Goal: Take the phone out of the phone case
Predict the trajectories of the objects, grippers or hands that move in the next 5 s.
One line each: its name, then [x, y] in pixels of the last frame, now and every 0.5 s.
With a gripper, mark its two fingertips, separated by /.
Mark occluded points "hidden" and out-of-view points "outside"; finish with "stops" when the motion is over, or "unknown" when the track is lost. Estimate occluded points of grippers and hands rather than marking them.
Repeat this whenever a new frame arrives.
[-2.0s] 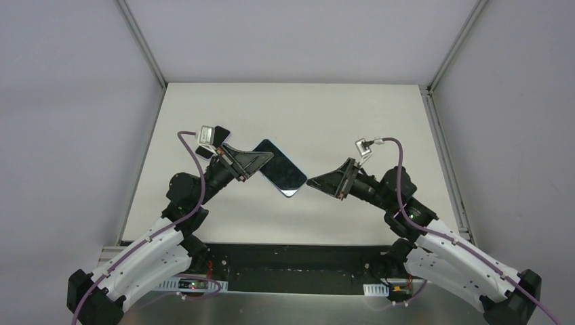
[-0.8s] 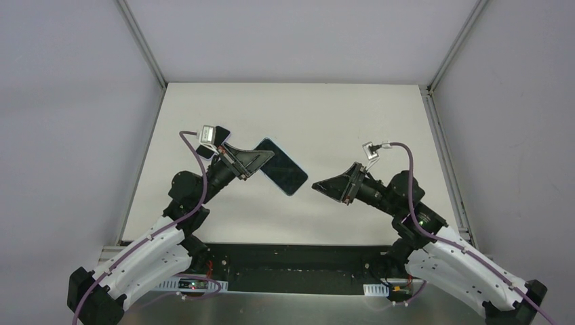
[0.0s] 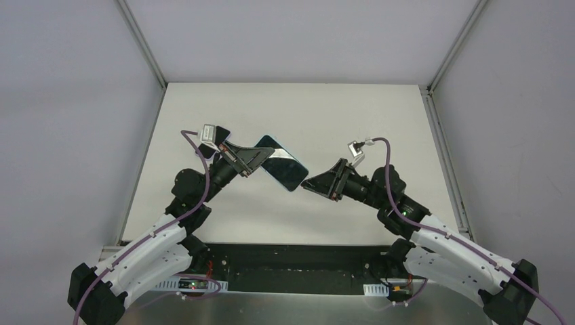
black smartphone: [280, 163] [280, 163] [280, 162] [280, 162] [282, 161] [283, 160] [287, 157] stops
light blue phone case: [280, 163] [280, 163] [280, 162] [280, 162] [282, 161] [283, 160] [287, 158] [289, 156] stops
robot's right gripper: [302, 182]/[304, 184] [301, 181]/[303, 183] [302, 182]/[304, 185] [300, 182]/[301, 184] [298, 179]/[300, 182] [302, 175]/[303, 179] [303, 170]/[303, 173] [303, 167]/[303, 171] [302, 168]/[303, 172] [301, 168]/[302, 172] [301, 165]/[300, 167]

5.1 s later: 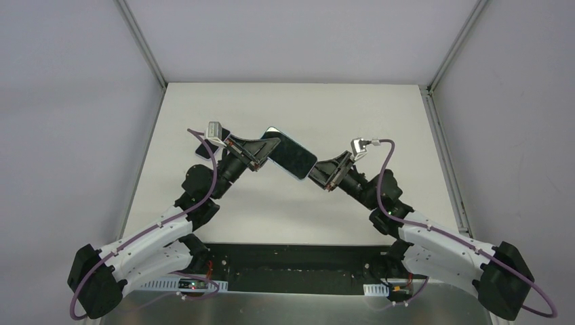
black smartphone: [289, 154] [290, 153] [290, 153] [291, 154] [292, 160] [298, 165] [308, 175] [317, 183] stops
light blue phone case: [289, 154] [290, 153] [290, 154] [291, 155] [292, 161] [298, 165] [308, 175] [317, 183] stops
robot's left gripper: [280, 140]/[280, 140] [282, 139]/[281, 139] [282, 140]/[282, 139] [282, 141]/[282, 140] [283, 147]/[283, 145] [271, 154]/[272, 149] [248, 150]/[260, 146] [268, 168]/[293, 180] [263, 166]/[289, 178] [270, 166]/[295, 180] [291, 176]/[313, 195]
robot's right gripper: [301, 164]/[300, 167] [299, 163]/[298, 165] [298, 165]/[298, 165] [296, 168]/[296, 168] [297, 173]/[297, 174] [306, 176]/[306, 176] [321, 185]/[321, 185] [323, 193]/[323, 193] stops

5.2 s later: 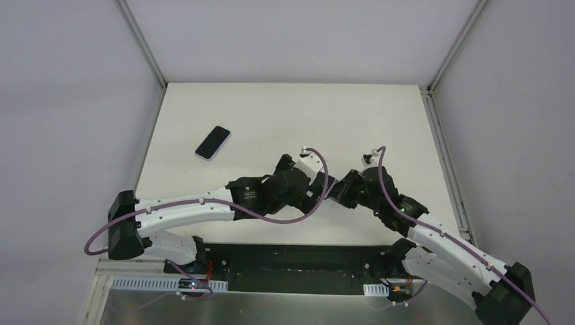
black smartphone: [317, 180] [317, 181] [318, 182] [319, 183] [320, 187] [321, 188] stops
robot's left gripper: [294, 176]/[316, 195] [305, 175]/[325, 195] [310, 179]/[327, 198] [314, 180]/[328, 196] [320, 184]/[329, 195] [322, 186]/[328, 194] [322, 186]/[329, 195] [326, 192]/[329, 196] [326, 192]/[328, 195] [326, 190]/[326, 191] [323, 187]/[326, 191]

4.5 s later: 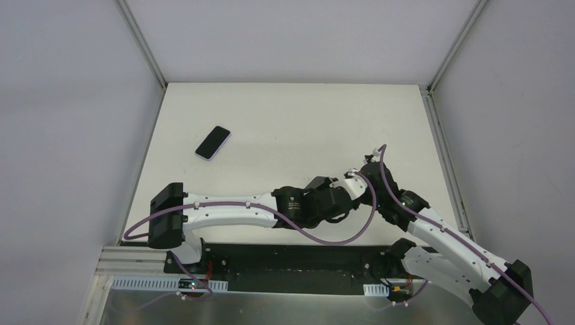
black smartphone: [322, 191] [321, 192] [321, 192] [320, 192] [318, 190] [317, 188] [314, 187] [289, 180] [273, 185] [268, 187] [274, 188]
light blue phone case: hidden hidden hidden hidden hidden hidden [326, 181] [348, 175] [368, 152] [350, 126] [341, 132]
robot's left gripper: [325, 190]/[326, 191] [323, 186]/[326, 191] [324, 187]/[326, 190] [325, 187]/[325, 187] [324, 185]/[324, 185] [321, 183]/[321, 183] [319, 184]/[319, 184] [291, 174]/[291, 174] [273, 185]/[273, 185] [270, 185]/[270, 185] [276, 186]/[276, 186]
robot's right gripper: [325, 194]/[325, 195] [323, 196]/[323, 196] [322, 196]/[322, 197] [322, 197]/[322, 197] [322, 193]/[322, 193] [322, 192]/[322, 193] [326, 192]/[326, 192] [349, 186]/[349, 186] [367, 157]/[368, 157] [344, 131]/[344, 131] [339, 132]/[339, 134]

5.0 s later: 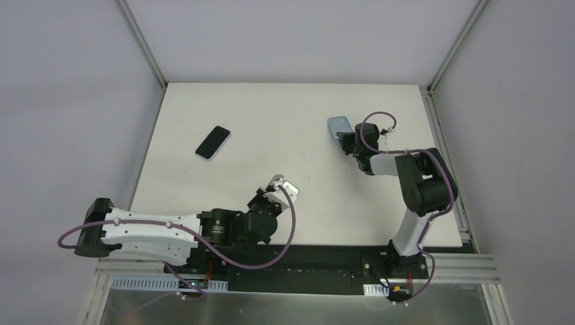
black smartphone: [274, 188] [278, 188] [279, 189] [284, 186] [295, 170] [299, 165] stops
robot's left gripper: [275, 186]/[275, 186] [279, 187]/[279, 187] [279, 187]/[279, 187] [284, 187]/[284, 187] [294, 184]/[294, 184] [299, 181]/[299, 181] [301, 182]/[301, 182] stops
robot's right gripper: [339, 133]/[339, 134] [340, 131]/[342, 146] [345, 142]/[350, 162] [336, 147]/[344, 167] [321, 163]/[326, 183] [312, 162]/[316, 178] [304, 163]/[307, 175] [303, 166]/[305, 175] stops

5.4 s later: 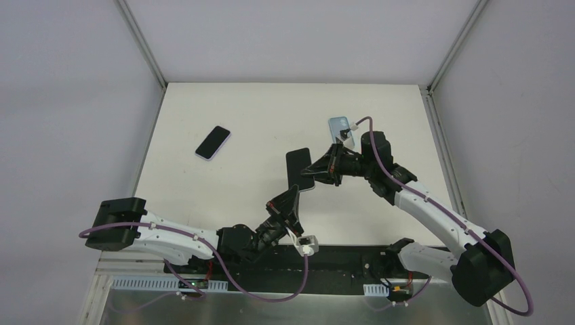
black smartphone: [300, 170] [300, 170] [305, 165] [320, 160] [327, 172] [326, 180] [320, 183] [317, 184] [317, 184] [313, 179] [309, 173]
robot's left gripper: [300, 187]/[300, 187] [299, 185]/[301, 189] [295, 181]/[303, 195] [289, 179]/[302, 198] [266, 160]/[292, 179] [283, 166]/[302, 176] [300, 173]/[311, 181] [310, 175]/[314, 181] [316, 177]/[316, 178] [317, 178]/[317, 178] [291, 151]/[291, 150]
robot's right gripper: [301, 173]/[301, 174] [301, 173]/[302, 174] [305, 168]/[305, 169] [326, 165]/[326, 166] [335, 179]/[335, 179] [328, 189]/[328, 189] [320, 191]/[320, 190] [318, 190]/[318, 190] [318, 190]/[318, 190] [319, 196]/[321, 188] [337, 185]/[347, 186]

